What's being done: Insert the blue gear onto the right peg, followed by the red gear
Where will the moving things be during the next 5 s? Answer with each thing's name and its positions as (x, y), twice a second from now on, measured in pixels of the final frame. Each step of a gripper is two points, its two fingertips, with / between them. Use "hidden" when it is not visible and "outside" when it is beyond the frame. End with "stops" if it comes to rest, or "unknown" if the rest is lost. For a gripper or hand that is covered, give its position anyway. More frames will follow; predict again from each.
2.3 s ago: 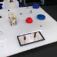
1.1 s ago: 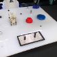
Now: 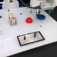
large blue gear: (41, 17) (42, 17) (43, 17) (43, 16) (43, 14) (44, 13) (42, 17) (41, 21) (38, 26) (35, 31) (35, 32)
gripper: (37, 18)/(49, 17) (35, 21)/(47, 20) (38, 21)/(45, 20) (39, 18)/(47, 17) (38, 15)/(47, 14) (37, 15)/(47, 14) (35, 17)/(47, 16) (32, 23)/(45, 21) (28, 30)/(42, 29) (25, 35)/(38, 34) (25, 36)/(38, 35)

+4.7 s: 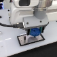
large blue gear: (35, 32) (35, 32) (36, 30) (36, 30) (37, 31) (37, 31) (36, 32) (37, 31) (36, 33) (35, 36) (35, 36)
gripper: (24, 36)/(38, 35) (25, 36)/(38, 34) (26, 34)/(39, 33) (25, 36)/(38, 35) (27, 34)/(40, 33) (26, 36)/(39, 35) (26, 35)/(39, 34) (27, 35)/(40, 34) (26, 38)/(39, 36) (25, 42)/(38, 41) (26, 42)/(38, 41)

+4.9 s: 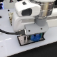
small red gear: hidden hidden (29, 20) (29, 20) (29, 20) (29, 20) (29, 20) (29, 20) (30, 19) (31, 18) (32, 17)
gripper: (25, 42)/(38, 41) (24, 38)/(43, 35) (25, 28)/(43, 26) (22, 22)/(38, 20) (20, 20)/(34, 19) (19, 22)/(33, 21) (18, 25)/(32, 23) (19, 25)/(32, 23) (23, 24)/(29, 24) (24, 21)/(31, 20) (25, 20)/(33, 19)

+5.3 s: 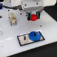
small red gear: (34, 18) (37, 21) (39, 26) (39, 30) (39, 32) (38, 30) (37, 31) (36, 32) (36, 33) (36, 34) (36, 35)
gripper: (27, 20)/(35, 19) (29, 23)/(38, 22) (32, 28)/(41, 27) (32, 34)/(41, 33) (31, 36)/(40, 35) (29, 33)/(38, 32) (28, 35)/(37, 34) (28, 36)/(37, 35) (28, 37)/(37, 36) (27, 40)/(36, 39) (27, 39)/(38, 38)

